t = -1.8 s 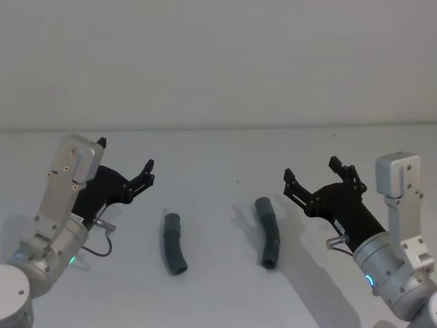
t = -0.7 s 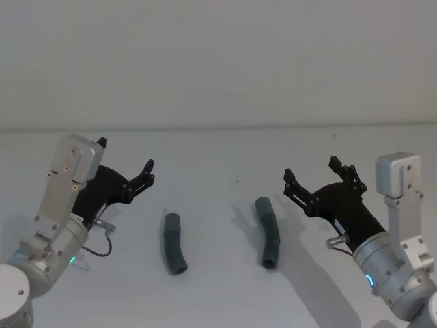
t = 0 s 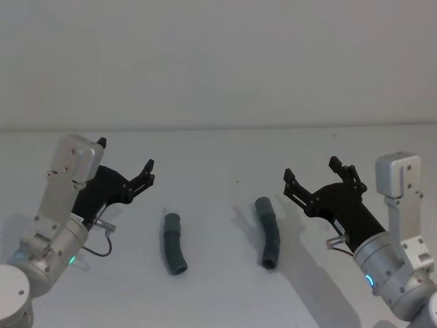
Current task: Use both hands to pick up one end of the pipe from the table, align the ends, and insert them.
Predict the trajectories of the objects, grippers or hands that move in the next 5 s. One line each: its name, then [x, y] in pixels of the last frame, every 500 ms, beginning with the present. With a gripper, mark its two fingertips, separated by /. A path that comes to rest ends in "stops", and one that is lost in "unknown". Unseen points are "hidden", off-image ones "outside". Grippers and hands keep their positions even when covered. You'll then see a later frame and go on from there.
robot's left gripper: [106, 140]/[150, 162] [106, 140]/[150, 162] [106, 139]/[151, 161] [107, 144]/[152, 162] [115, 161]/[159, 175] [135, 183]/[179, 196] [145, 201]/[189, 215] [142, 215]/[185, 230] [147, 223]/[190, 238] [153, 228]/[194, 244] [157, 230]/[193, 244]

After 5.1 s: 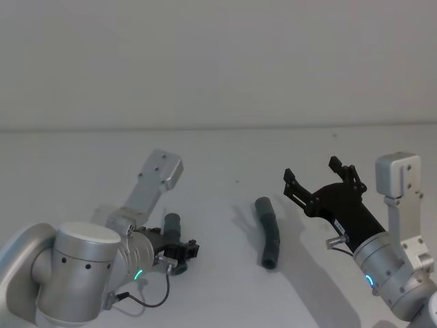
gray pipe with white connector: [173, 239] [173, 241] [173, 241] [172, 240] [168, 229] [164, 201] [157, 172] [152, 148] [148, 138] [145, 135] [141, 138]
robot's left gripper: [159, 231]/[191, 243] [168, 235]/[182, 240] [168, 235]/[182, 240] [168, 235]/[182, 240] [165, 224]/[178, 231] [165, 192]/[176, 202] [163, 159]/[172, 171] [162, 135]/[168, 149] [162, 125]/[165, 141] [161, 124]/[161, 139] [158, 130]/[155, 143]

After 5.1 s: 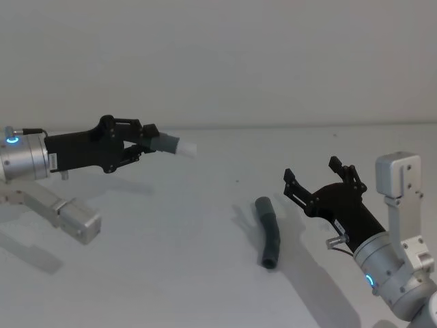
gray pipe with white connector: [141, 139] [137, 146] [134, 149] [132, 147] stops
robot's left gripper: [157, 133]/[155, 145] [154, 142]/[151, 153] [151, 144]/[149, 155] [147, 141]/[145, 152] stops
robot's right gripper: [287, 171]/[331, 158] [287, 171]/[331, 158] [287, 171]/[331, 158] [287, 171]/[331, 158] [280, 180]/[322, 165] [263, 204]/[301, 186] [246, 222]/[282, 201] [248, 225]/[284, 202] [246, 230]/[281, 206] [243, 234]/[278, 212] [249, 231]/[271, 217]

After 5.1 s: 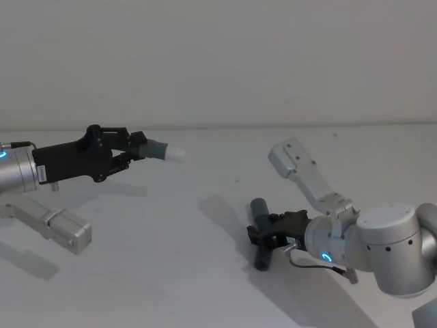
gray corrugated pipe: [264, 234] [267, 236] [267, 228] [262, 209] [254, 188] [244, 170] [235, 154] [235, 147] [238, 146] [242, 144] [242, 150]
robot's right gripper: [250, 230]/[270, 218] [257, 227]/[265, 222] [256, 221]/[263, 216] [251, 201]/[257, 194] [242, 182]/[247, 173] [231, 168]/[234, 157] [221, 158]/[221, 145] [222, 152]/[219, 140] [229, 153]/[226, 142] [231, 149]/[230, 137] [231, 147]/[232, 136]

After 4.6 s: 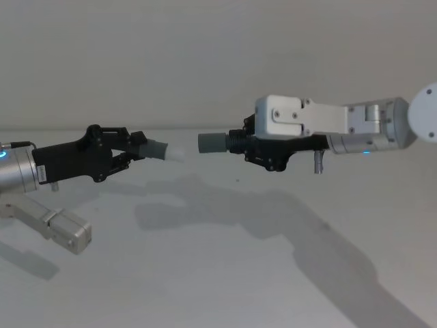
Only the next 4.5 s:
gray corrugated pipe: [242, 144] [242, 152] [238, 157] [232, 159] [232, 165] [230, 167] [228, 169] [225, 169] stops
robot's right gripper: [232, 148]/[231, 136] [231, 149]/[232, 138] [225, 159]/[226, 148] [217, 157]/[220, 146] [219, 163]/[222, 153] [220, 163]/[222, 153] [214, 167]/[217, 157] [209, 167]/[212, 157] stops

